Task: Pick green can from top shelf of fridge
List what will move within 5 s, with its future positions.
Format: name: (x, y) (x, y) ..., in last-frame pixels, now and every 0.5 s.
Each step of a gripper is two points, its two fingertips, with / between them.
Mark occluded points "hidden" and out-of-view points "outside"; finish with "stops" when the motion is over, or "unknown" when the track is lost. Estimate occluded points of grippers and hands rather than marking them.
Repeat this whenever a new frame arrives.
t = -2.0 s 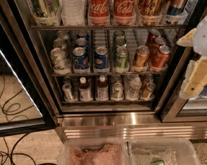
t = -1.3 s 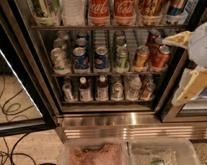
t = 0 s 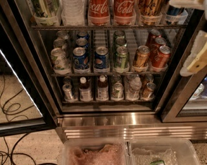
robot gripper: (182, 74)/(170, 3) (170, 62)/(159, 0) (158, 60)/(147, 0) (141, 55)/(130, 0) (124, 50)/(113, 0) (103, 55)/(93, 0) (97, 59)/(87, 0) (79, 56)/(72, 0) (67, 54)/(61, 0) (57, 53)/(52, 0) (48, 50)/(46, 0)

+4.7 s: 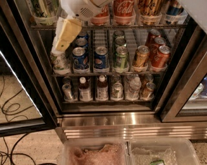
robot gripper: (54, 53)/(49, 0) (45, 51)/(45, 0) (38, 53)/(41, 0) (37, 53)/(44, 0) (38, 54)/(47, 0) (43, 54)/(51, 0) (45, 54)/(53, 0) (41, 57)/(50, 0) (36, 58)/(47, 0) (35, 59)/(47, 0) (36, 60)/(50, 0)

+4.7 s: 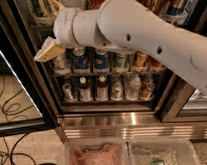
robot gripper: (35, 59)/(48, 0) (36, 61)/(51, 0) (36, 59)/(53, 0) (36, 57)/(54, 0) (37, 56)/(53, 0) (35, 56)/(50, 0) (34, 55)/(50, 0) (32, 47)/(49, 0) (31, 44)/(50, 0) (30, 42)/(50, 0) (28, 42)/(50, 0)

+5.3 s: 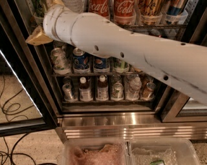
robot gripper: (27, 42)/(50, 0) (28, 40)/(52, 0) (31, 36)/(53, 0) (31, 38)/(53, 0) (31, 40)/(53, 0) (19, 33)/(46, 0) (14, 30)/(44, 0) (14, 29)/(46, 0) (16, 29)/(50, 0) (17, 28)/(53, 0) (18, 28)/(55, 0)

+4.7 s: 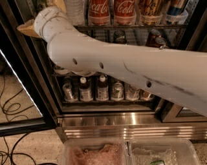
robot gripper: (18, 28)/(54, 0) (18, 27)/(56, 0) (18, 26)/(57, 0) (17, 26)/(58, 0) (16, 27)/(57, 0) (16, 26)/(55, 0) (20, 20)/(50, 0) (18, 22)/(50, 0) (21, 19)/(52, 0) (23, 15)/(52, 0) (25, 12)/(51, 0)

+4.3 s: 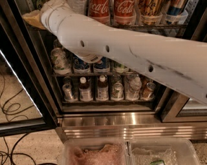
green can: (43, 9) (43, 9) (43, 9) (43, 9) (43, 9) (43, 8) (38, 1) hidden hidden (41, 8) (43, 13)
robot gripper: (23, 16)/(53, 0) (25, 13)/(52, 0) (27, 10)/(51, 0) (28, 7)/(50, 0) (28, 7)/(50, 0) (27, 6)/(49, 0) (21, 0)/(44, 0) (17, 0)/(40, 0) (12, 0)/(36, 0) (23, 1)/(49, 0) (25, 5)/(50, 0)

